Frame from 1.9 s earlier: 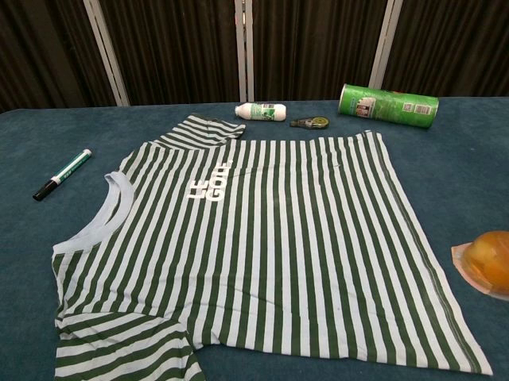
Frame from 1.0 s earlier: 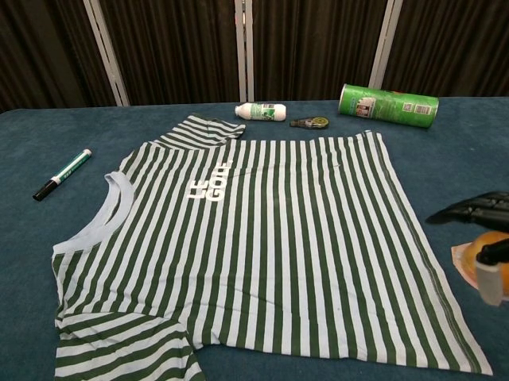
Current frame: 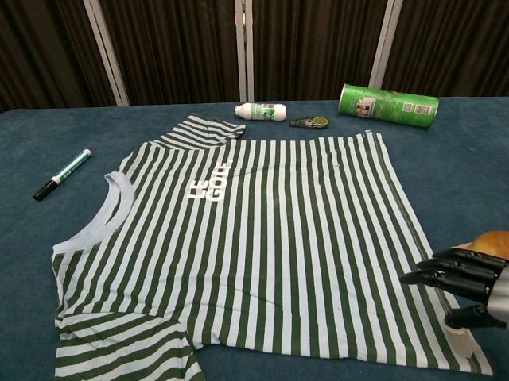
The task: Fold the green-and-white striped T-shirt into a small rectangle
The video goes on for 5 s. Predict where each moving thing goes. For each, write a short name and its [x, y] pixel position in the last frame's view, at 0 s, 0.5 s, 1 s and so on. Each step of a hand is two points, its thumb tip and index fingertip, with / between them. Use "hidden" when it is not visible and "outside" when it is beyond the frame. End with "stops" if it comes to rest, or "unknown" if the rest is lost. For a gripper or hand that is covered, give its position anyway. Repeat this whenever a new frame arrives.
left robot hand: outside outside outside outside outside [3, 327]/[35, 287] [6, 346]/[32, 307] [34, 352]/[63, 317] [61, 347]/[83, 321] [73, 338]/[90, 323] [81, 331]/[94, 325]
right robot hand: [499, 379]/[465, 356] [480, 379]/[453, 347] [474, 358]/[450, 335] [463, 338]/[455, 334] [460, 330]/[451, 326] [456, 328]/[448, 324] [455, 327]/[447, 324] [458, 328]/[450, 326] [458, 325]/[450, 321] [458, 323]/[450, 318] [458, 321]/[450, 315]

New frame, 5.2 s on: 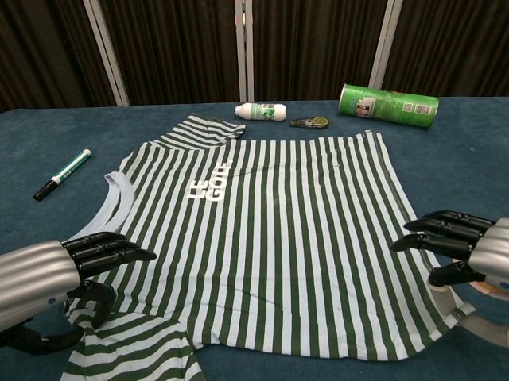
green-and-white striped T-shirt: [254, 251] [254, 251] [252, 252] [249, 260] [247, 285] [245, 298] [242, 305] [241, 308] [242, 301] [243, 291] [227, 271]
left robot hand: [84, 329]/[95, 325] [86, 316]/[98, 318] [75, 317]/[88, 318] [43, 345]/[60, 345] [10, 379]/[20, 379] [0, 379]/[0, 379] [0, 379]/[0, 379] [0, 379]/[0, 379] [0, 352]/[5, 351] [0, 303]/[14, 302] [46, 237]/[62, 233]
right robot hand: [458, 320]/[449, 314] [454, 320]/[446, 316] [455, 324]/[445, 318] [469, 349]/[455, 344] [499, 379]/[487, 379] [507, 379]/[504, 379] [507, 379]/[507, 379] [507, 379]/[507, 379] [499, 351]/[493, 350] [483, 302]/[468, 298] [438, 233]/[429, 229]

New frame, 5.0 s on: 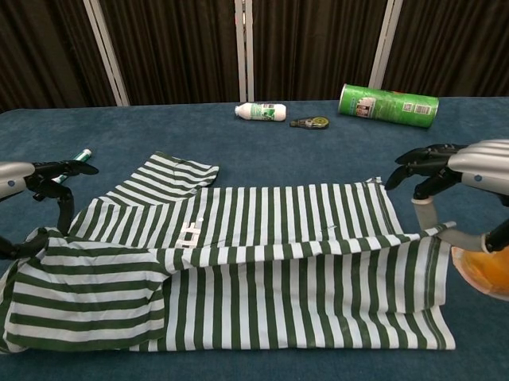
green-and-white striped T-shirt: [227, 271] [225, 265] [224, 251] [222, 239] [221, 235] stops
left robot hand: [46, 237]/[62, 233] [83, 215]/[95, 214] [87, 191]/[99, 190] [84, 177]/[95, 175] [87, 173]/[98, 171] [92, 173]/[101, 171] [96, 180]/[107, 153] [92, 189]/[111, 131] [72, 187]/[105, 136] [64, 240]/[88, 209] [76, 249]/[97, 224]
right robot hand: [438, 233]/[429, 229] [409, 210]/[402, 206] [392, 189]/[387, 184] [383, 183]/[379, 179] [370, 183]/[367, 179] [371, 187]/[357, 161] [379, 181]/[344, 123] [418, 165]/[377, 92] [491, 154]/[441, 56] outside outside

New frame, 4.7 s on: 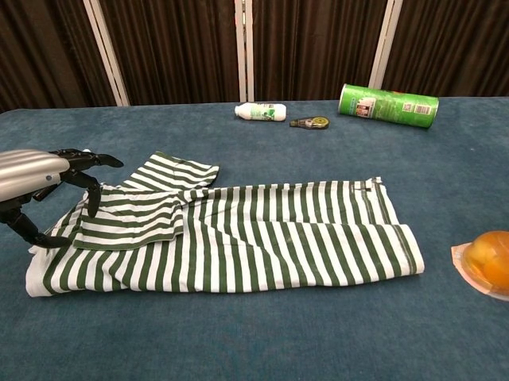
left robot hand: [70, 241]/[91, 216] [80, 254]/[101, 229] [96, 248]/[113, 225] [92, 255]/[109, 234] [100, 251]/[112, 237] [103, 242]/[111, 237] [108, 232]/[115, 232] [115, 219]/[121, 220] [129, 188]/[135, 186] [146, 151]/[151, 148] [144, 146]/[150, 139]

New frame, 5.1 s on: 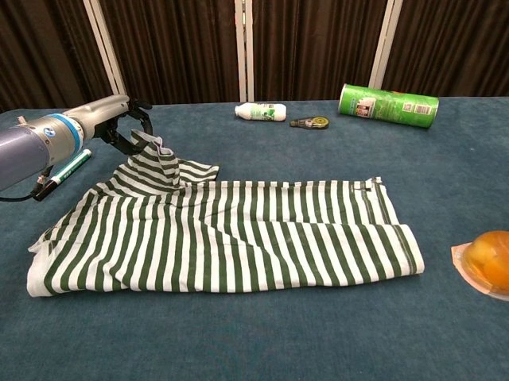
left robot hand: [143, 146]/[150, 137] [136, 142]/[141, 132] [139, 147]/[144, 137] [150, 141]/[149, 86] [157, 158]/[173, 136] [162, 171]/[173, 151] [163, 172]/[172, 152] [165, 172]/[173, 152] [165, 172]/[173, 153] [164, 172]/[171, 153] [162, 169]/[164, 152]

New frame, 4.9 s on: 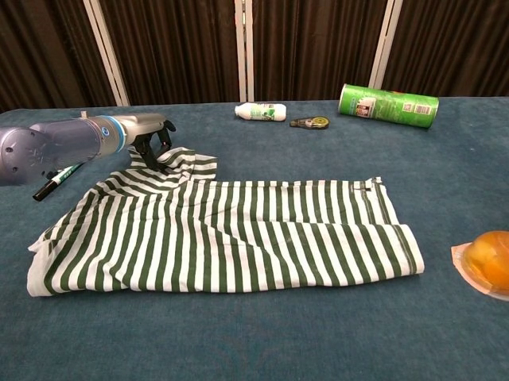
left robot hand: [163, 170]/[165, 152] [160, 167]/[161, 151] [155, 167]/[157, 151] [143, 179]/[147, 162] [133, 191]/[139, 175] [127, 205]/[133, 189] [120, 217]/[127, 201] [113, 230]/[135, 200] [97, 220]/[139, 161] [63, 194]/[98, 131] [53, 199]/[91, 136]

